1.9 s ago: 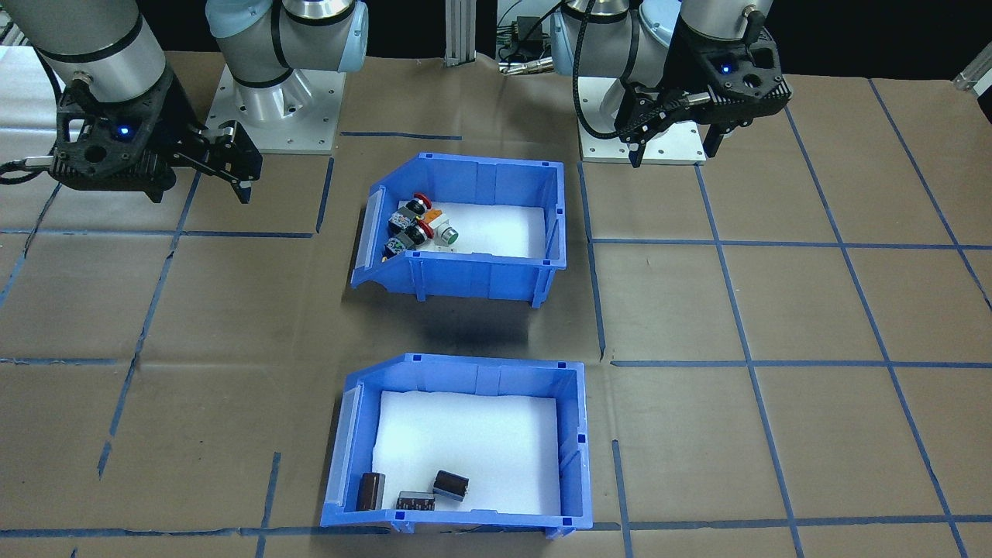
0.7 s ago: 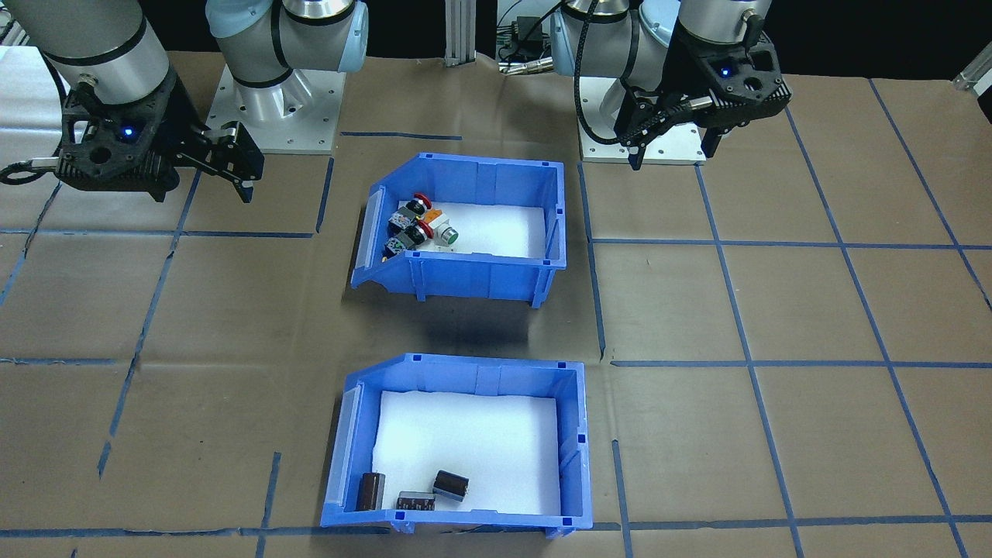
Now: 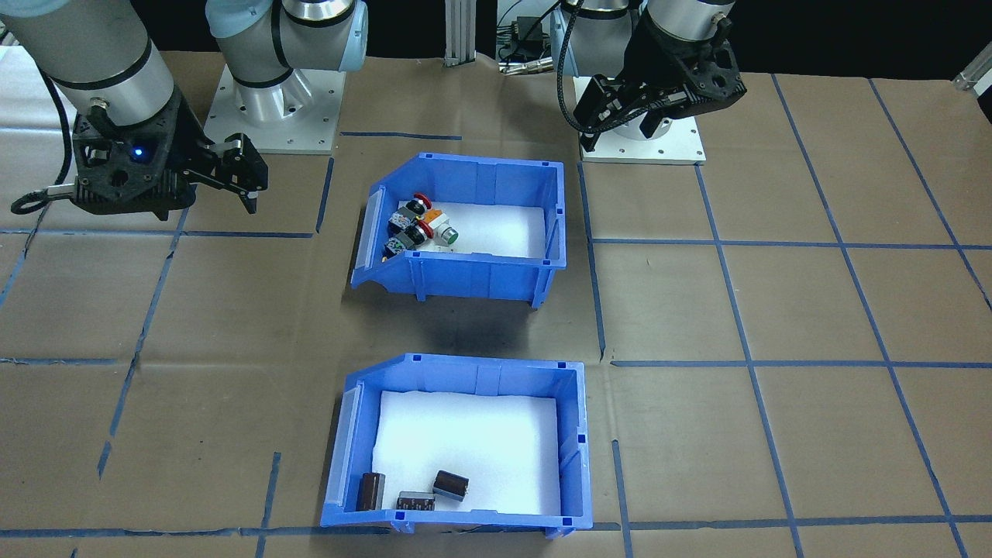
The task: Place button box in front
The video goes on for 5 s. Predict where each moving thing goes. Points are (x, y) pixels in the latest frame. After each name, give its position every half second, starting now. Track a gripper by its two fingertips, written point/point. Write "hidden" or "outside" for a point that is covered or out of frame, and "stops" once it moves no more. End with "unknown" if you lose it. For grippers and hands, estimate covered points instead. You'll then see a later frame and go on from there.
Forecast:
blue bin with push buttons: (463, 229) (463, 229) (463, 229) (463, 229) (463, 229) (463, 229) (470, 238) (477, 249) (487, 268) (529, 364) (513, 408)
blue bin with black capacitors: (459, 443) (459, 443) (459, 443) (459, 443) (459, 443) (459, 443) (405, 460) (340, 479) (270, 495) (148, 468) (122, 416)
robot's left gripper: (640, 133)/(587, 147) (594, 110)/(565, 138) (527, 101)/(515, 136) (502, 132)/(494, 167) (501, 153)/(494, 189) (498, 171)/(494, 200) (495, 201)/(495, 201) (490, 201)/(490, 201) (524, 227)/(524, 227) (560, 302)/(560, 302) (526, 374)/(526, 374)
robot's right gripper: (250, 208)/(169, 215) (314, 251)/(238, 288) (438, 306)/(398, 371) (491, 312)/(482, 380) (493, 324)/(491, 387) (492, 369)/(492, 387) (486, 386)/(486, 389) (425, 408)/(425, 411) (272, 429)/(271, 433) (162, 394)/(161, 398) (137, 330)/(136, 333)

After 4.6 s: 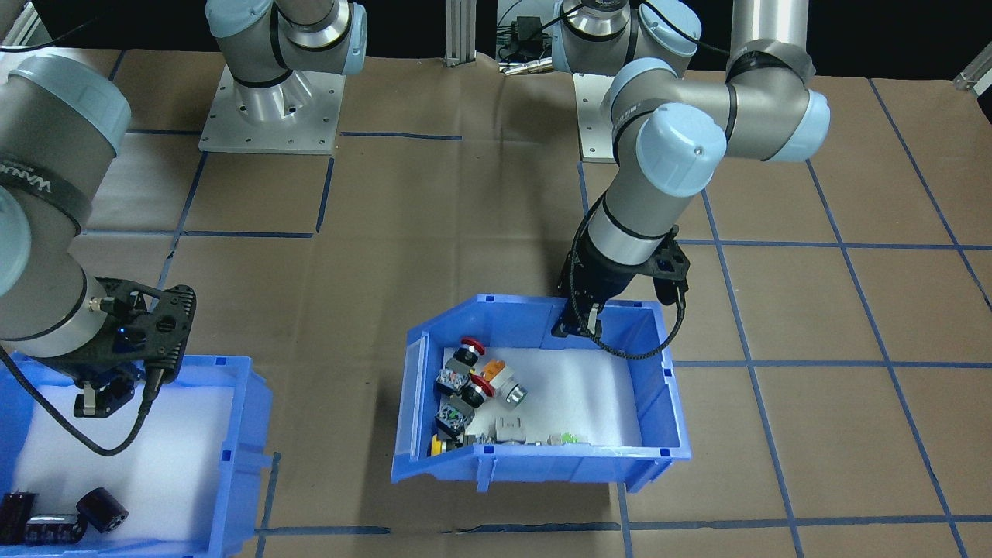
blue bin with push buttons: (541, 391) (502, 415) (464, 439) (446, 449) stops
blue bin with black capacitors: (115, 460) (125, 399) (136, 338) (141, 309) (142, 307) (147, 303) (153, 296) (174, 282) (212, 256) (269, 239) (341, 228)
robot's left gripper: (557, 329)/(557, 329) (513, 384)/(513, 384) (478, 390)/(478, 390) (469, 386)/(469, 387) (466, 378)/(467, 389) (469, 357)/(469, 402) (487, 335)/(480, 389) (521, 271)/(487, 320) (606, 190)/(549, 216) (680, 147)/(610, 153) (688, 133)/(621, 135)
robot's right gripper: (148, 376)/(147, 380) (136, 314)/(135, 317) (157, 256)/(156, 259) (170, 246)/(169, 249) (171, 245)/(170, 248) (172, 242)/(171, 246) (175, 240)/(173, 244) (199, 218)/(198, 221) (229, 195)/(228, 199) (299, 182)/(298, 185) (377, 165)/(377, 168)

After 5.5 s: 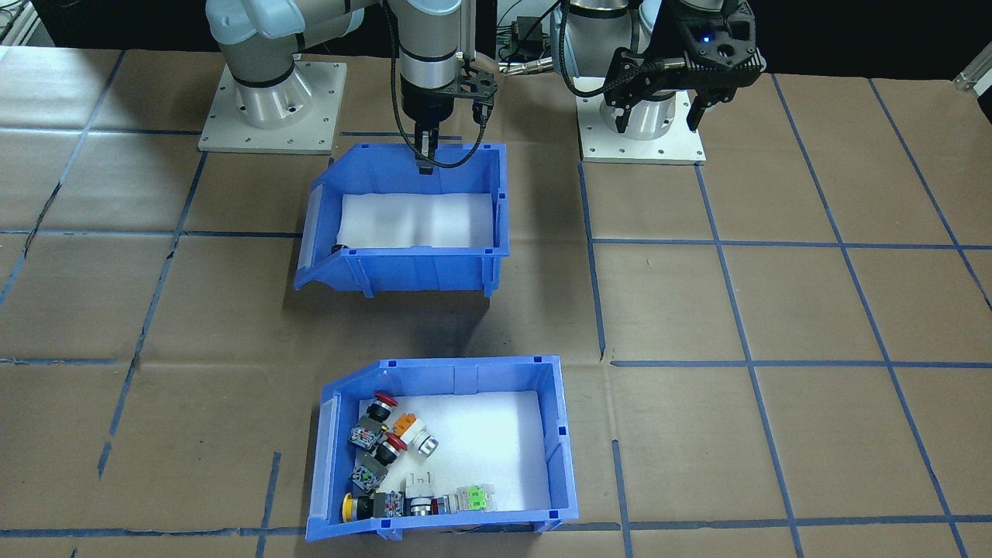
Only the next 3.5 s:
robot's right gripper: (426, 169)/(426, 172) (434, 173)/(433, 183) (435, 153)/(431, 191) (438, 137)/(432, 173) (397, 153)/(372, 189) (329, 170)/(266, 197) (275, 176)/(197, 181) (259, 204)/(182, 197)

